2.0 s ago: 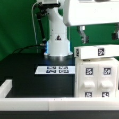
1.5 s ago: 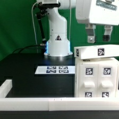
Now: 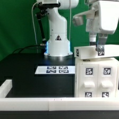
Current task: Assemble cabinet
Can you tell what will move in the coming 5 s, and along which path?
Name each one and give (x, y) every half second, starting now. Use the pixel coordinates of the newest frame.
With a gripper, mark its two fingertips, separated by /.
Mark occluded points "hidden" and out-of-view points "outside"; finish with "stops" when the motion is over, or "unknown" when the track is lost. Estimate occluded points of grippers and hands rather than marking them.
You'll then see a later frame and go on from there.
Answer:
white cabinet top block: (98, 52) (97, 51) (95, 51) (93, 52) (94, 52) (93, 52) (94, 52) (93, 52) (93, 52) (94, 52) (95, 52)
white cabinet body with doors: (97, 81) (96, 81) (94, 81) (93, 81) (93, 81) (92, 80) (93, 80) (94, 79) (94, 79) stops
gripper: (99, 51)/(93, 48) (98, 52)/(93, 50) (92, 51)/(93, 49) (88, 52)/(96, 50) (86, 51)/(98, 50) (82, 51)/(99, 50) (84, 51)/(103, 51) (85, 51)/(104, 51) (88, 51)/(105, 51) (88, 51)/(104, 51) (91, 51)/(102, 51)

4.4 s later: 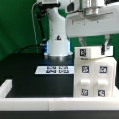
gripper: (88, 51)/(104, 51) (90, 51)/(103, 51) (93, 50)/(100, 51) (95, 50)/(100, 52) (95, 42)/(104, 41) (93, 42)/(108, 40) (90, 43)/(114, 40) (85, 42)/(113, 40) (86, 43)/(111, 40) (90, 43)/(107, 41) (93, 43)/(101, 41)

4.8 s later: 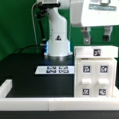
white cabinet top block: (96, 52) (96, 52) (96, 52) (95, 52) (93, 51) (88, 52) (87, 52) (87, 53) (88, 53) (88, 53) (86, 53)
white cabinet body with doors: (95, 79) (95, 79) (95, 79) (94, 78) (92, 78) (88, 78) (86, 78) stops
gripper: (90, 43)/(105, 41) (96, 45)/(98, 43) (95, 51)/(92, 47) (93, 56)/(91, 52) (92, 56)/(90, 53) (83, 56)/(87, 53) (80, 56)/(89, 53) (78, 56)/(90, 54) (77, 56)/(93, 54) (77, 55)/(94, 54) (78, 55)/(97, 55)

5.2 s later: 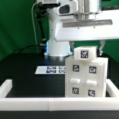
white cabinet top block: (86, 53) (86, 53) (87, 53) (88, 53) stops
gripper: (78, 55)/(97, 55) (79, 55)/(97, 55) (81, 55)/(98, 55) (83, 55)/(98, 56) (81, 53)/(102, 54) (82, 46)/(104, 45) (81, 46)/(105, 45) (79, 44)/(107, 42) (79, 44)/(105, 42) (81, 44)/(99, 42) (85, 43)/(94, 42)

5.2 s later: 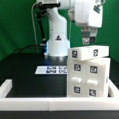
white cabinet top block: (89, 53) (89, 53) (89, 53) (89, 53) (89, 52) (88, 52) (85, 52) (83, 53) (80, 53) stops
white cabinet body with doors: (88, 78) (88, 78) (88, 78) (88, 78) (88, 78) (87, 78) (83, 78) (82, 78) (80, 78) stops
gripper: (88, 43)/(92, 42) (90, 44)/(85, 43) (96, 47)/(84, 44) (93, 51)/(81, 47) (92, 54)/(82, 50) (90, 53)/(82, 50) (85, 54)/(80, 50) (81, 54)/(80, 51) (75, 54)/(79, 51) (73, 53)/(82, 51) (71, 53)/(84, 52)

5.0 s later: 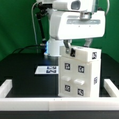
white cabinet top block: (80, 53) (80, 53) (80, 53) (79, 53) (79, 53) (79, 53) (79, 53) (81, 53) (83, 53) stops
white cabinet body with doors: (79, 78) (80, 78) (80, 78) (79, 78) (79, 78) (80, 78) (80, 78) (81, 77) (83, 77) (84, 77) (84, 77)
gripper: (71, 53)/(84, 52) (71, 53)/(86, 52) (69, 52)/(87, 52) (70, 52)/(89, 53) (71, 52)/(88, 53) (74, 52)/(88, 53) (76, 52)/(86, 53) (79, 52)/(86, 54) (84, 52)/(86, 54) (87, 52)/(86, 55) (89, 43)/(88, 44)

